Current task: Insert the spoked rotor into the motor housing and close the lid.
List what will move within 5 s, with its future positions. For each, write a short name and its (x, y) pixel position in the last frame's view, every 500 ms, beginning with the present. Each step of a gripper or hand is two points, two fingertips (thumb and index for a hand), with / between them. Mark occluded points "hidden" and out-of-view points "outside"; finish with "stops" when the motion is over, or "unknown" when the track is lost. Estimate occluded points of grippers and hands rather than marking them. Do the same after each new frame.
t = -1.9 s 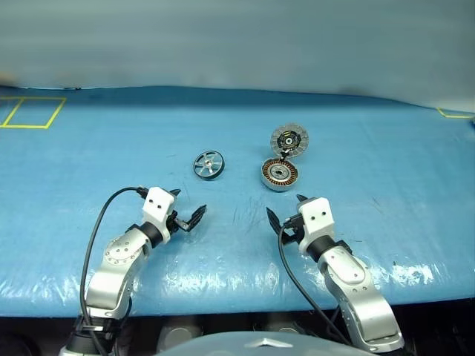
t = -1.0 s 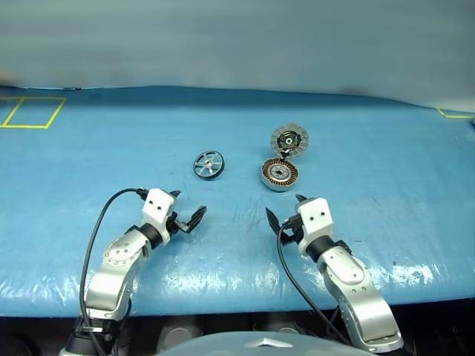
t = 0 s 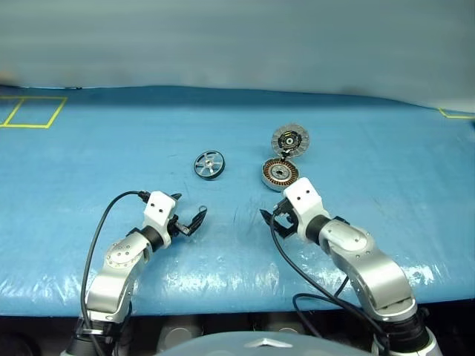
motor housing with copper coils: (280, 174) (280, 174) (273, 181) (264, 190) (246, 205) (228, 219) (229, 219) (239, 204) (259, 171) (263, 164) (263, 164)
round lid with circuit board: (289, 140) (291, 140) (283, 146) (273, 154) (255, 168) (237, 181) (241, 178) (250, 165) (262, 137) (264, 131) (265, 130)
left gripper: (182, 194)/(207, 209) (188, 197)/(213, 214) (186, 199)/(212, 217) (182, 202)/(208, 218) (178, 202)/(203, 219) (177, 199)/(203, 216) stops
right gripper: (260, 209)/(288, 194) (262, 189)/(289, 173) (258, 192)/(281, 177) (254, 200)/(269, 187) (239, 216)/(250, 203) (220, 230)/(232, 216) (212, 237)/(237, 217) (223, 234)/(251, 217) (229, 231)/(257, 215) (238, 222)/(264, 207) (246, 191)/(272, 177)
human hand: outside outside outside outside outside outside (287, 166)/(276, 162) (265, 160)/(266, 152) (272, 131)/(274, 123) outside outside

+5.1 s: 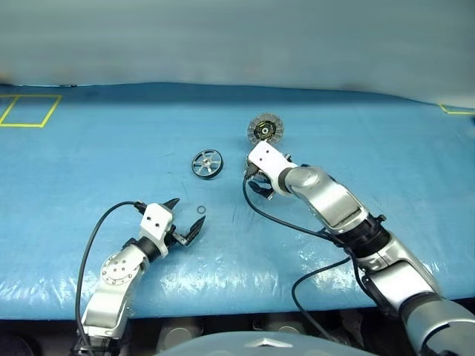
motor housing with copper coils: (263, 164) (263, 164) (255, 181) (239, 207) (234, 215) stops
round lid with circuit board: (266, 130) (266, 130) (259, 145) (245, 170) (242, 177) stops
small metal washer: (201, 210) (201, 210) (201, 210) (200, 210) (200, 210) (201, 210) (201, 210) (203, 210) (204, 209) (187, 210) (205, 198)
left gripper: (180, 199)/(206, 216) (180, 200)/(206, 217) (180, 200)/(206, 217) (178, 202)/(204, 219) (176, 202)/(202, 219) (173, 201)/(199, 219) (171, 202)/(196, 220) (185, 197)/(204, 217) (198, 192)/(212, 214) (186, 204)/(192, 212) (204, 194)/(209, 200)
right gripper: (248, 182)/(273, 168) (244, 183)/(266, 165) (247, 191)/(259, 179) (231, 219)/(244, 205) (227, 225)/(241, 209) (226, 222)/(243, 204) (231, 225)/(250, 205) (239, 231)/(258, 213) (246, 238)/(266, 221) stops

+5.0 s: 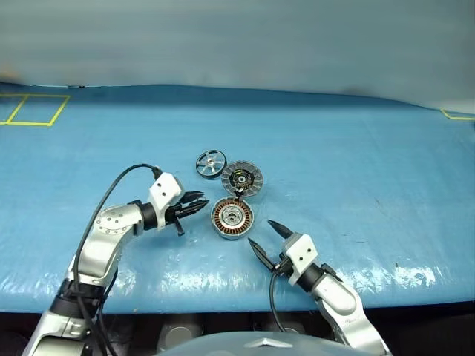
small metal washer: (205, 198) (238, 213) (235, 216) (234, 216) (235, 215) (234, 215) (232, 215) hidden hidden hidden hidden
left gripper: (204, 194)/(209, 200) (237, 210)/(242, 215) (234, 212)/(239, 219) (229, 207)/(238, 225) (215, 222)/(218, 227) (208, 231)/(210, 233) (209, 235)/(211, 237) stops
right gripper: (248, 237)/(268, 220) (249, 240)/(268, 222) (249, 239)/(269, 221) (250, 231)/(265, 217) (251, 210)/(255, 205) (237, 213)/(239, 210) (232, 215)/(234, 213) (230, 216)/(232, 214) (229, 217)/(232, 214) stops

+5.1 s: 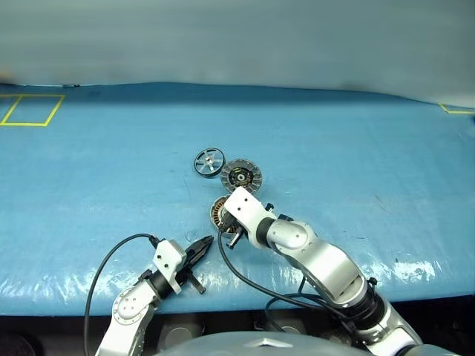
left gripper: (212, 236)/(214, 238) (212, 235)/(214, 237) (209, 235)/(211, 237) (205, 232)/(207, 234) (205, 230)/(207, 232) (204, 229)/(206, 232) (202, 230)/(204, 233) (202, 231)/(204, 234) (196, 229)/(199, 231) (186, 197)/(188, 198) (193, 165)/(195, 167)
right gripper: (226, 219)/(228, 217) (229, 217)/(232, 214) (234, 215)/(236, 213) (236, 217)/(238, 215) (228, 214)/(230, 212) (227, 209)/(229, 207) (223, 213)/(225, 211) (222, 213)/(225, 211) (222, 212)/(224, 209) (234, 218)/(236, 215) (246, 224)/(248, 221)

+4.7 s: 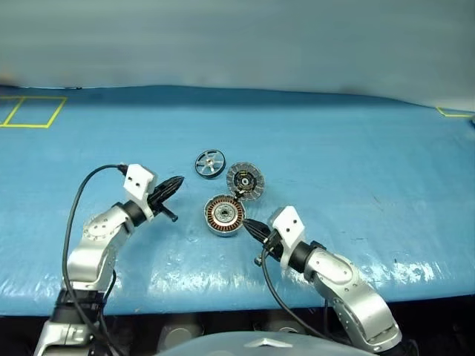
spoked rotor: (210, 164) (212, 162) (212, 162) (213, 162) (214, 163) (211, 165) (206, 176) (222, 196) (230, 206) stops
left gripper: (183, 176)/(184, 178) (200, 157)/(202, 160) (205, 155)/(210, 162) (208, 154)/(216, 163) (209, 155)/(218, 164) (206, 156)/(215, 166) (201, 168)/(207, 179) (220, 187)/(219, 201) (230, 196)/(230, 211) stops
right gripper: (242, 222)/(244, 219) (249, 226)/(251, 223) (249, 226)/(251, 223) (250, 227)/(252, 224) (250, 227)/(252, 225) (249, 227)/(251, 224) (250, 229)/(252, 227) (251, 232)/(253, 229) stops

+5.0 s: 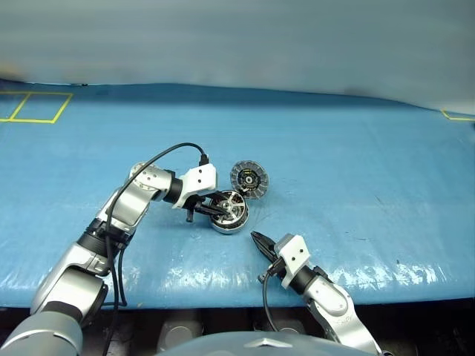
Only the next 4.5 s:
round lid with circuit board: (249, 179) (249, 179) (248, 179) (249, 179) (243, 181) (235, 188) (226, 206) (225, 210) stops
left gripper: (227, 197)/(228, 213) (222, 202)/(224, 213) (218, 206)/(219, 213) (210, 217)/(212, 220) (205, 226)/(207, 228) (201, 233)/(203, 235) (201, 233)/(203, 234) (198, 232)/(200, 234) (197, 230)/(200, 232) (198, 228)/(200, 230)
right gripper: (251, 234)/(253, 231) (260, 216)/(263, 213) (269, 198)/(272, 195) (280, 172)/(283, 170) (258, 173)/(260, 171) (235, 179)/(237, 177) (219, 202)/(221, 199) (214, 211)/(225, 201) (211, 212)/(231, 195) (211, 212)/(232, 194)

